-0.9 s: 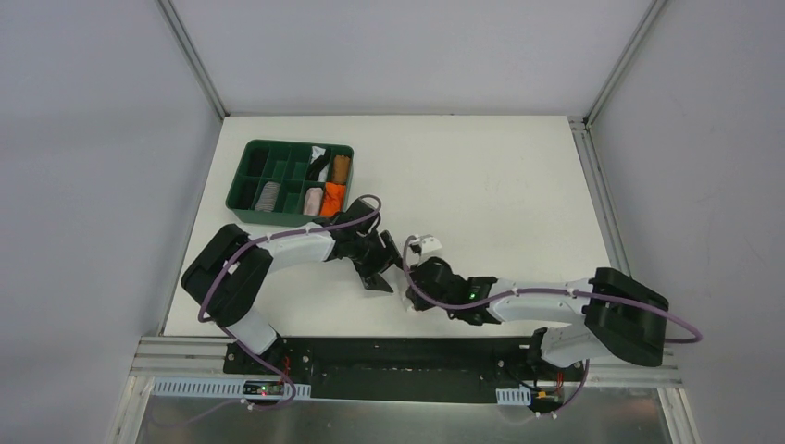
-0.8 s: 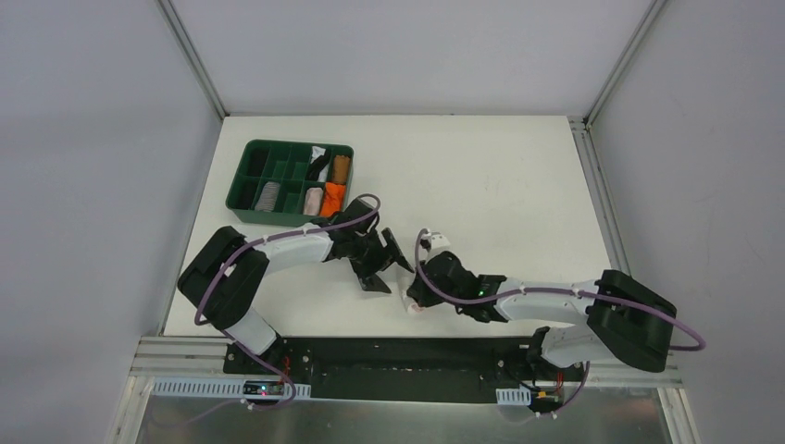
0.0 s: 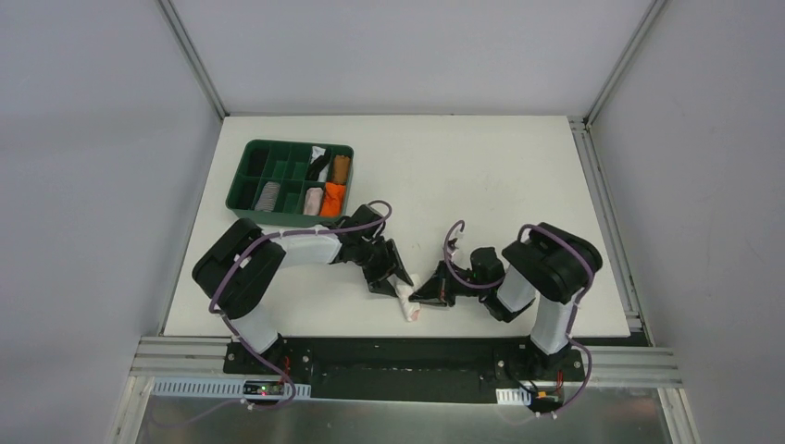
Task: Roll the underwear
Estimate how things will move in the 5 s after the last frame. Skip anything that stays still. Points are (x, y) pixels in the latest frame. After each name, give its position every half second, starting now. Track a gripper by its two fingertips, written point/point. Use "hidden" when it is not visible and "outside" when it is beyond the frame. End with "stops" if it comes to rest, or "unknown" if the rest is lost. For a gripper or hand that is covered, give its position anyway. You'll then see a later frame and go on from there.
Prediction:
rolled white underwear: (408, 300) (408, 301) (407, 302) hidden (406, 296) (407, 296) (409, 297) (409, 296) (410, 297) (406, 295) (390, 290)
robot's right gripper: (409, 297)/(409, 297) (414, 292)/(419, 299) (408, 279)/(424, 280) (396, 304)/(415, 295) (408, 299)/(408, 299) (415, 292)/(416, 292) (410, 293)/(411, 293) (407, 293)/(407, 294) (407, 293)/(408, 294) (415, 284)/(420, 297) (428, 270)/(435, 285)

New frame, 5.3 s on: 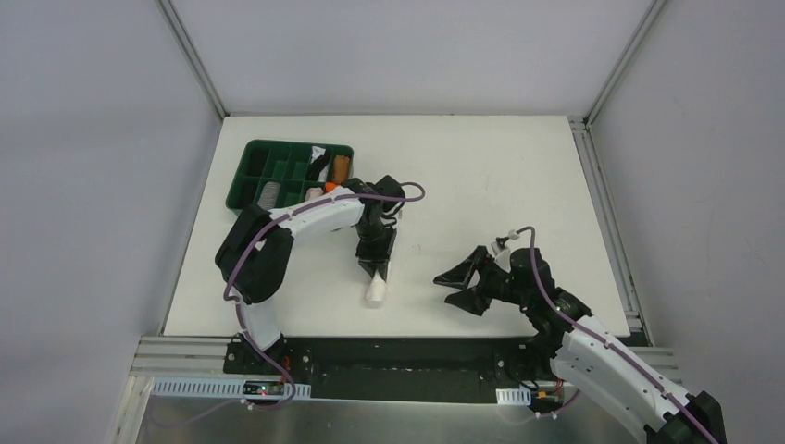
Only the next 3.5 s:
rolled white underwear: (377, 287) (328, 239) (302, 206) (292, 189) (286, 200) (289, 201) stops
robot's left gripper: (379, 278)/(384, 278) (330, 229)/(335, 230) (302, 193)/(308, 195) (294, 178)/(299, 179) (286, 190)/(291, 192) (288, 203)/(293, 205) (270, 192)/(299, 198) (264, 174)/(299, 173)
robot's right gripper: (435, 280)/(445, 297) (438, 288)/(450, 307) (440, 285)/(458, 303) (447, 281)/(469, 292) (455, 276)/(477, 287) (469, 252)/(494, 262) (469, 250)/(496, 262) (489, 234)/(522, 252)

